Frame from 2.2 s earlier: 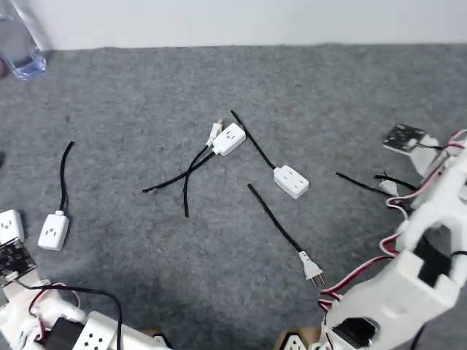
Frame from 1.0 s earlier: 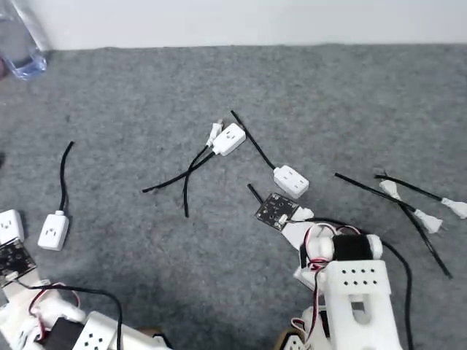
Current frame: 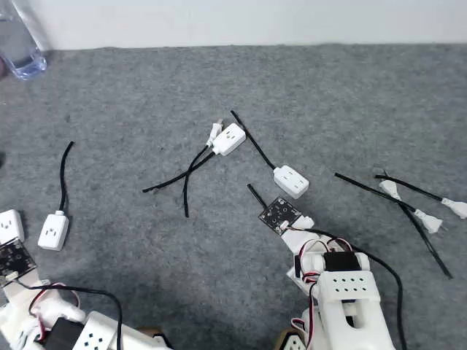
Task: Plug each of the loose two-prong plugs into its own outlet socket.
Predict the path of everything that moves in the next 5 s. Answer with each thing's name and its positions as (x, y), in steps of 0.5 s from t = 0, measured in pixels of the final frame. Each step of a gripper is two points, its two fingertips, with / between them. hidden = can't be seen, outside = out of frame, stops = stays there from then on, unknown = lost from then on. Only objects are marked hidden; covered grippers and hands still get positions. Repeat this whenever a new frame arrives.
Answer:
white plug with straight black cord: (287, 236) (286, 229) (343, 194) (400, 159) (405, 177) stops
left gripper: (4, 281)/(35, 271) (4, 281)/(35, 271) (4, 281)/(35, 271) (4, 281)/(35, 271) (4, 281)/(35, 271) (5, 279)/(38, 270) (68, 214)/(107, 213) (126, 156)/(168, 163) (169, 135)/(205, 147) (193, 144)/(222, 161) (199, 148)/(223, 166)
right gripper: (303, 268)/(315, 258) (306, 257)/(319, 246) (362, 223)/(374, 213) (417, 190)/(429, 179) (423, 206)/(435, 195) (421, 208)/(440, 192) (359, 206)/(381, 195) (323, 207)/(348, 199) (342, 206)/(366, 204) (374, 202)/(396, 209) (387, 201)/(407, 211)

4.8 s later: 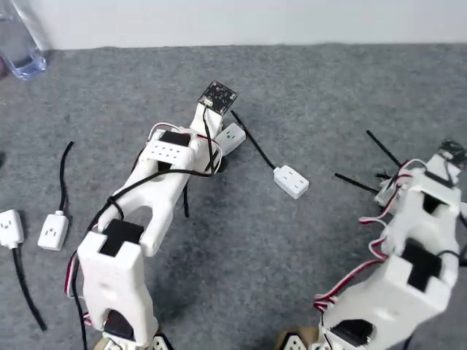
white outlet socket with black cord: (203, 160) (204, 160) (203, 159) (200, 183) (202, 195) (204, 201) (204, 201) (204, 201) (204, 201) (204, 200) (203, 198)
white plug with curved black cord: (199, 162) (199, 162) (200, 168) (195, 179) (192, 185) (190, 189) stops
left gripper: (198, 147)/(225, 165) (201, 150)/(221, 167) (205, 148)/(221, 163) (208, 154)/(224, 168) (204, 159)/(217, 175) (202, 164)/(212, 184) (218, 173)/(231, 198) (232, 180)/(247, 207) (235, 177)/(249, 202) (233, 175)/(243, 200) (235, 172)/(243, 196)

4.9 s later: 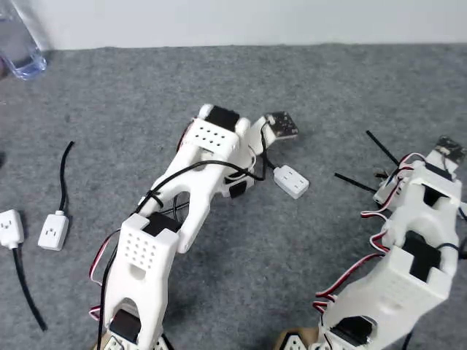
white outlet socket with black cord: (203, 198) hidden hidden hidden hidden hidden (27, 277) hidden (27, 277) stops
white plug with curved black cord: (190, 189) (196, 197) (199, 203) stops
left gripper: (231, 172)/(238, 196) (254, 172)/(266, 197) (204, 128)/(227, 146) (49, 167)/(76, 172) outside outside (6, 246)/(39, 249) (51, 224)/(90, 232) (117, 209)/(155, 223) (156, 209)/(190, 227) (142, 204)/(176, 212)
right gripper: (387, 201)/(407, 210) (387, 201)/(407, 210) (385, 201)/(406, 210) (385, 201)/(405, 210) (384, 201)/(404, 210) (384, 201)/(404, 210) (384, 201)/(404, 210) (384, 201)/(404, 210) (379, 199)/(400, 208) (370, 196)/(392, 203) (331, 173)/(350, 159)

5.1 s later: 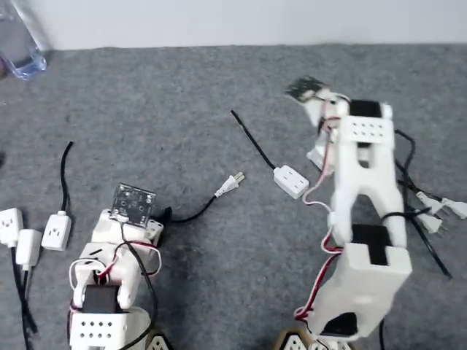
white outlet socket with black cord: (274, 163) (274, 163) (274, 163) (274, 163) (274, 158) (274, 150) (244, 170) (219, 221) (205, 237) (200, 228) (197, 220)
left gripper: (136, 202)/(171, 208) (134, 198)/(167, 201) (98, 204)/(129, 203) (88, 208)/(118, 206) (88, 208)/(118, 206) (88, 208)/(118, 206) (88, 208)/(118, 206) (81, 209)/(111, 208) stops
right gripper: (321, 168)/(339, 149) (295, 186)/(304, 157) (287, 199)/(298, 169) (286, 198)/(297, 171) (290, 190)/(299, 166) (297, 181)/(305, 158) (278, 197)/(282, 171) (256, 239)/(257, 214) (242, 252)/(242, 229) (235, 245)/(236, 221) (232, 239)/(234, 214)

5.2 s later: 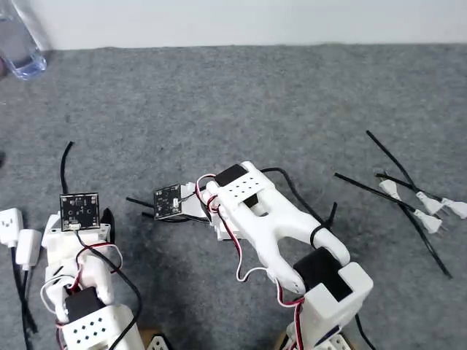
white plug with curved black cord: (199, 203) (199, 203) (199, 203) (197, 206) (195, 211) (185, 197) (191, 172) (263, 155) (318, 146) (312, 159) (326, 153)
white outlet socket with black cord: (196, 217) (196, 217) (196, 217) (196, 218) (196, 221) (196, 230) stops
right gripper: (231, 236)/(233, 211) (231, 213)/(229, 185) (231, 205)/(227, 179) (233, 203)/(227, 185) (236, 203)/(229, 192) (231, 184)/(225, 173) (250, 175)/(250, 160) (289, 184)/(296, 177) (317, 195)/(331, 193) (307, 205)/(321, 205) (312, 195)/(331, 199)

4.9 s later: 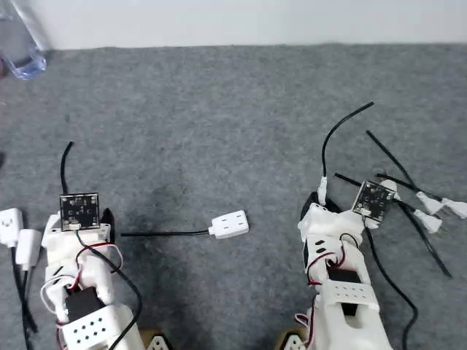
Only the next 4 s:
white plug with curved black cord: (333, 149) (299, 168) (271, 183) (271, 183) (271, 183) (271, 183) (266, 180) (256, 176) (256, 178)
right gripper: (314, 193)/(328, 198) (304, 202)/(343, 204) (302, 197)/(366, 200) (327, 181)/(384, 182) (339, 195)/(372, 181) (319, 211)/(340, 190) (297, 217)/(312, 194) (275, 219)/(288, 195) (270, 219)/(283, 197)

